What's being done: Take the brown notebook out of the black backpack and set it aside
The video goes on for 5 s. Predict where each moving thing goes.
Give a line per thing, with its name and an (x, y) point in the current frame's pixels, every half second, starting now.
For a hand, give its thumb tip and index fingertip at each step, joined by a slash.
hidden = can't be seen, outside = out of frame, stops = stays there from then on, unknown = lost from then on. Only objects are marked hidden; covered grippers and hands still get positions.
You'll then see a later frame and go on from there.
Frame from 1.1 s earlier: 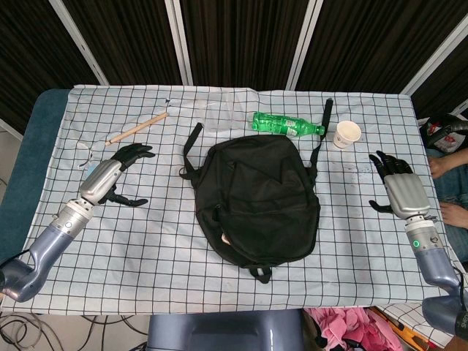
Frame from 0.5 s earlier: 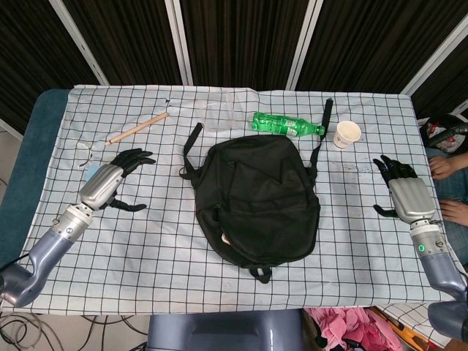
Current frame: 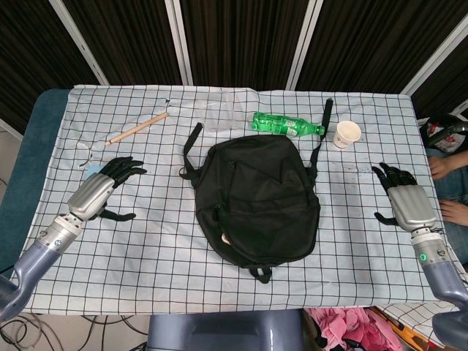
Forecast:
left robot hand: (135, 216)/(146, 172) (163, 254)/(184, 216) (207, 262)/(227, 228) (230, 264)/(249, 238) (244, 260)/(260, 241) (246, 249)/(256, 241) (241, 221)/(251, 211) (219, 196)/(225, 178) (211, 191)/(218, 175) (214, 188)/(222, 170) (218, 188)/(225, 169)
right robot hand: (375, 213)/(372, 167) (387, 219)/(388, 172) (393, 220)/(396, 173) (395, 219)/(401, 172) (403, 219)/(410, 171) (407, 221)/(415, 173) (393, 224)/(396, 176) (371, 236)/(368, 187) (332, 237)/(312, 193) (304, 241)/(280, 208) (286, 243)/(261, 217)

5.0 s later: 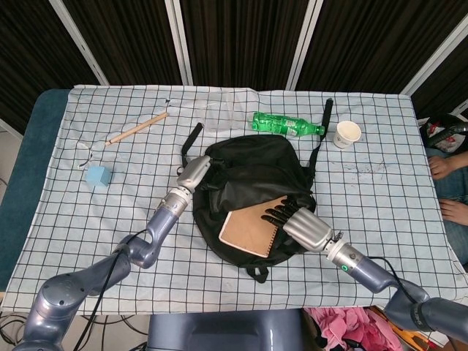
brown spiral notebook: (253, 223) (253, 223) (253, 223) (253, 223) (252, 221) (252, 218) (256, 215) (272, 214) (334, 184) (366, 159) (323, 164)
left robot hand: (218, 188)/(225, 169) (218, 188)/(225, 168) (217, 186)/(224, 167) (217, 186)/(224, 166) (215, 185)/(222, 165) (215, 185)/(222, 165) (213, 188)/(220, 168) (206, 188)/(214, 169) (211, 195)/(222, 173) (212, 225)/(232, 192) (172, 214)/(189, 175)
right robot hand: (286, 243)/(261, 217) (277, 245)/(251, 223) (275, 243)/(250, 222) (270, 239)/(247, 222) (266, 233)/(249, 220) (266, 229)/(256, 222) (273, 226)/(265, 217) (290, 214)/(290, 200) (352, 187)/(352, 171) (383, 160)/(387, 145) (335, 164)/(332, 151)

